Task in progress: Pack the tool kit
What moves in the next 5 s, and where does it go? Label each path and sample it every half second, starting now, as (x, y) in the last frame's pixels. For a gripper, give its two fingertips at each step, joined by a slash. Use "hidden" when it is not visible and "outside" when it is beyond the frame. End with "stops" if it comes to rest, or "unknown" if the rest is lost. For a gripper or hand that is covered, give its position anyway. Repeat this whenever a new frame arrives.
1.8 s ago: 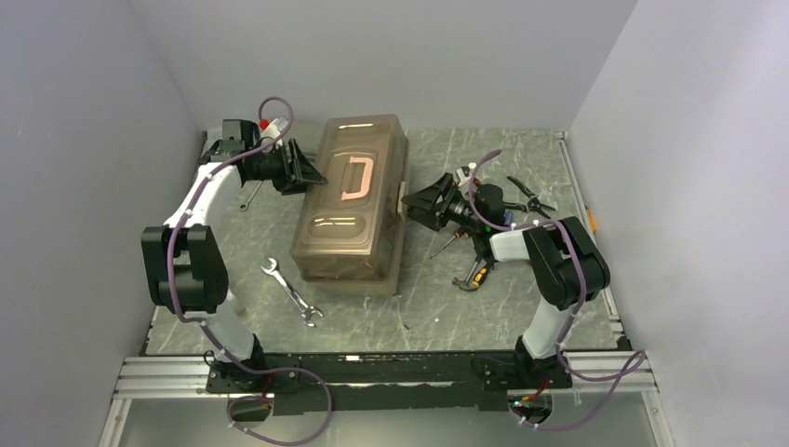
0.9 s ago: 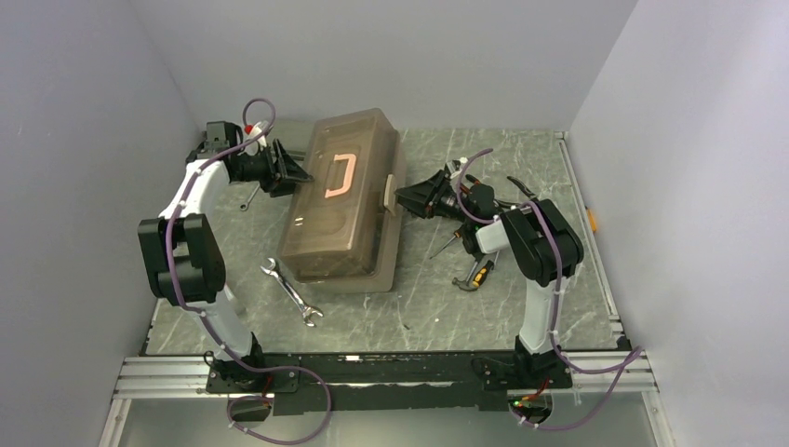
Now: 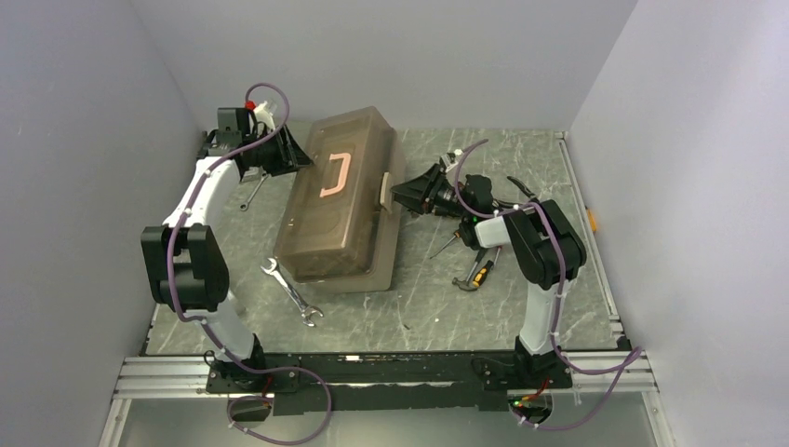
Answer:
brown plastic toolbox with pink handle: (339, 198) (334, 198) (332, 198) (332, 199) (334, 201) (337, 205) (333, 201) (298, 195) (289, 194) stops
robot's left gripper: (304, 172)/(315, 167) (303, 167)/(314, 164) (309, 164)/(316, 163) (313, 165)/(320, 164) (314, 167)/(322, 165) (312, 173)/(320, 171) (392, 203)/(402, 203) (384, 220)/(399, 220) (268, 172)/(300, 162) (218, 168)/(239, 147) (234, 178)/(244, 154)
robot's right gripper: (390, 189)/(390, 196) (385, 187)/(389, 194) (368, 191)/(371, 194) (366, 192)/(370, 198) (370, 194)/(370, 201) (377, 198)/(377, 201) (379, 204)/(380, 207) (383, 220)/(386, 226) (373, 168)/(387, 182) (309, 150)/(330, 167) (271, 155)/(293, 177)

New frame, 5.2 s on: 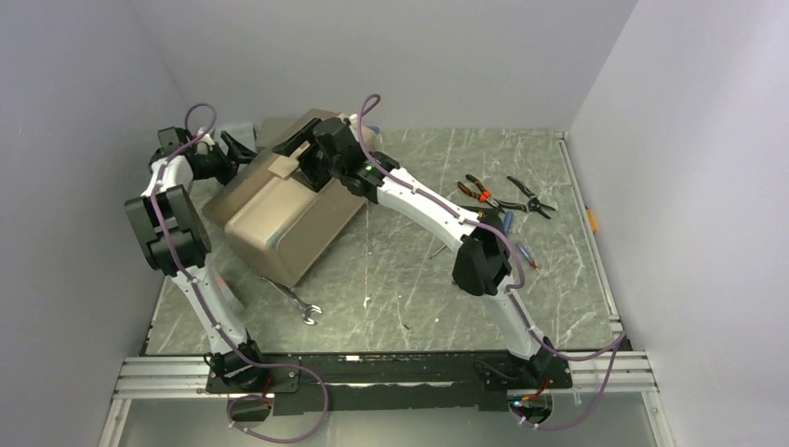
brown plastic toolbox with pink handle: (288, 195) (298, 196) (311, 196) (325, 198) (345, 201) (362, 205) (373, 207) (382, 207) (400, 204) (370, 231) (364, 228)
robot's left gripper: (258, 181)/(266, 159) (273, 185)/(280, 171) (274, 171)/(287, 164) (276, 176)/(290, 170) (298, 191)/(313, 186) (304, 195)/(320, 191) (315, 195)/(331, 192) (320, 195)/(336, 192) (361, 186)/(376, 184) (382, 187)/(396, 186) (351, 167)/(376, 165)
robot's right gripper: (278, 149)/(296, 174) (303, 161)/(318, 182) (317, 165)/(325, 177) (323, 162)/(332, 175) (367, 155)/(379, 173) (390, 162)/(402, 171) (401, 170)/(418, 177) (413, 178)/(420, 181) (431, 170)/(435, 173) (406, 236)/(409, 238) (408, 229)/(417, 233)

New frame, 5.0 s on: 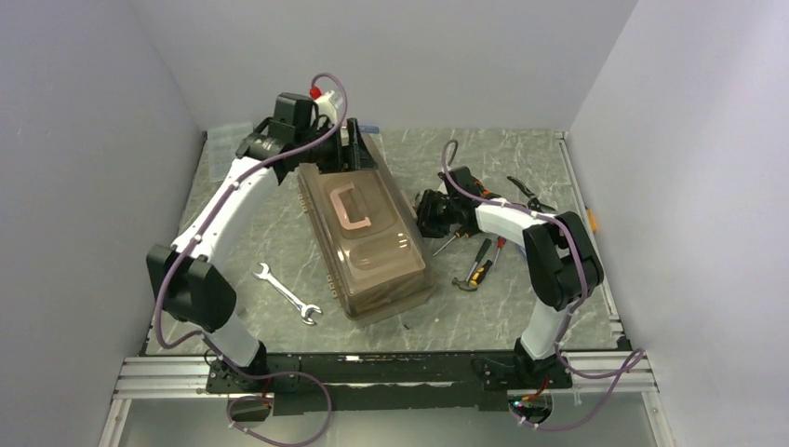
brown plastic toolbox with pink handle: (364, 228) (364, 228) (365, 228) (367, 217) (334, 215) stops
robot's left gripper: (353, 168)/(377, 165) (301, 214)/(332, 211) (304, 233)/(332, 225) (304, 203)/(329, 192) (278, 177)/(310, 168) (280, 180)/(314, 178) (313, 174)/(342, 181) (316, 180)/(337, 186) (328, 184)/(343, 189) (329, 181)/(329, 181) (313, 172)/(330, 172)
robot's right gripper: (408, 229)/(416, 233) (423, 218)/(437, 222) (434, 259)/(443, 260) (413, 277)/(420, 278) (371, 262)/(379, 262) (395, 230)/(404, 232) (397, 224)/(408, 228) (396, 220)/(406, 223) (399, 216)/(410, 219) (400, 213)/(410, 216) (388, 204)/(404, 213)

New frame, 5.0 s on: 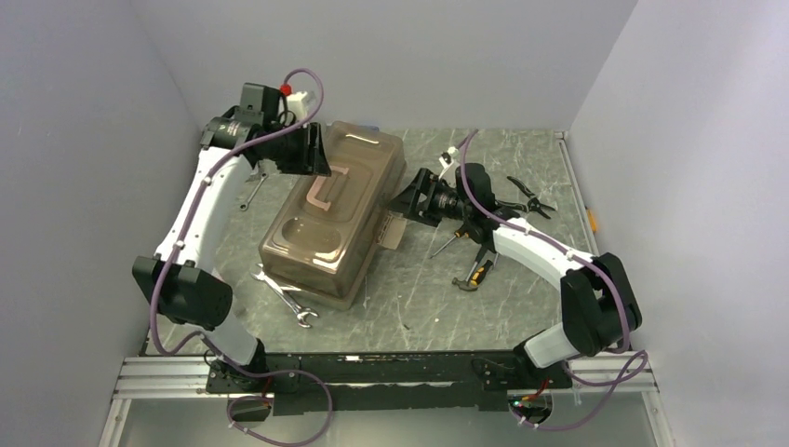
brown plastic toolbox with pink handle: (333, 215) (333, 215) (333, 215) (330, 214) (329, 214) (329, 214) (329, 213) (331, 206) (340, 201) (386, 204) (386, 204)
robot's left gripper: (312, 171)/(330, 172) (263, 193)/(288, 179) (254, 208)/(267, 189) (278, 227)/(291, 208) (286, 213)/(299, 197) (286, 210)/(300, 195) (286, 211)/(300, 195) (287, 211)/(302, 195) (291, 220)/(305, 203) (298, 236)/(311, 217) (302, 231)/(319, 214)
robot's right gripper: (387, 204)/(404, 213) (375, 207)/(389, 216) (381, 218)/(383, 219) (378, 216)/(379, 216) (377, 215)/(377, 215) (376, 214)/(377, 215) (376, 210)/(376, 210) (374, 205)/(374, 205) (359, 160)/(359, 161) (301, 186)/(301, 186) (349, 142)/(375, 146)

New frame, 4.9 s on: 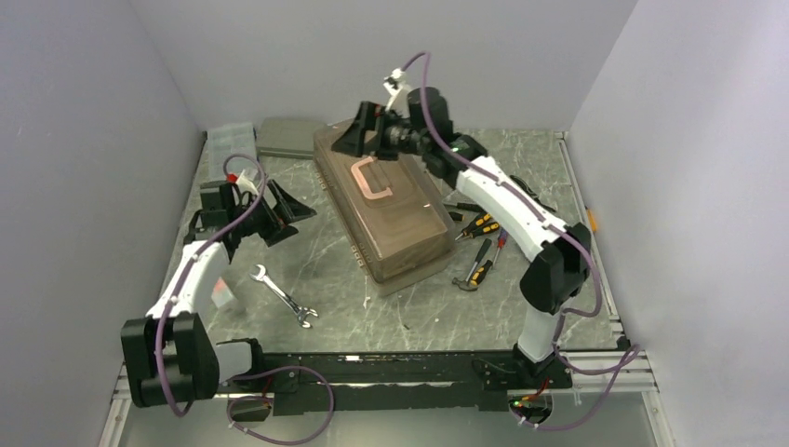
brown plastic toolbox with pink handle: (386, 204) (386, 204) (383, 204) (372, 202) (372, 199) (369, 200) (376, 205) (376, 205) (376, 205) (376, 205) (369, 208)
robot's left gripper: (297, 229)/(314, 212) (320, 233)/(337, 216) (319, 221)/(337, 205) (308, 206)/(332, 191) (290, 183)/(318, 169) (278, 176)/(302, 158) (278, 214)/(299, 194) (308, 232)/(326, 213) (315, 234)/(328, 219) (320, 232)/(320, 232) (326, 219)/(326, 219)
robot's right gripper: (335, 146)/(361, 149) (404, 152)/(430, 158) (407, 172)/(416, 172) (389, 170)/(399, 167) (383, 165)/(395, 161) (362, 163)/(373, 158) (337, 172)/(339, 170) (384, 154)/(415, 150) (434, 163)/(452, 171) (430, 181)/(431, 182) (409, 190)/(410, 190)

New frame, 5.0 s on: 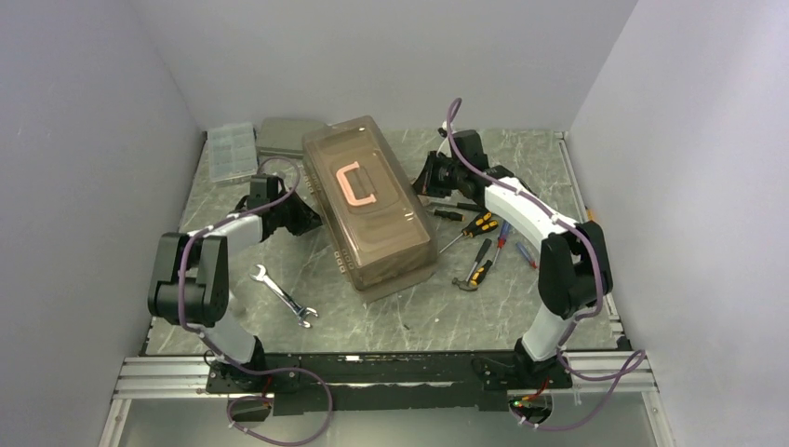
brown plastic toolbox with pink handle: (370, 207) (359, 210) (349, 207) (339, 207) (358, 213) (378, 216) stops
robot's left gripper: (326, 220)/(326, 220) (328, 214)/(328, 214) (326, 217)/(326, 217) (301, 226)/(308, 217) (298, 221)/(307, 210) (296, 215)/(313, 199) (309, 190)/(337, 180) (303, 181)/(335, 173) (274, 190)/(306, 181) (277, 195)/(307, 186) (283, 192)/(311, 184)
robot's right gripper: (409, 190)/(410, 190) (397, 179)/(397, 179) (381, 167)/(381, 167) (364, 169)/(364, 169) (356, 171)/(357, 171) (368, 182)/(370, 182) (420, 173)/(434, 178) (377, 170)/(397, 173) (336, 185)/(362, 190) (334, 186)/(360, 190) (343, 179)/(359, 189)

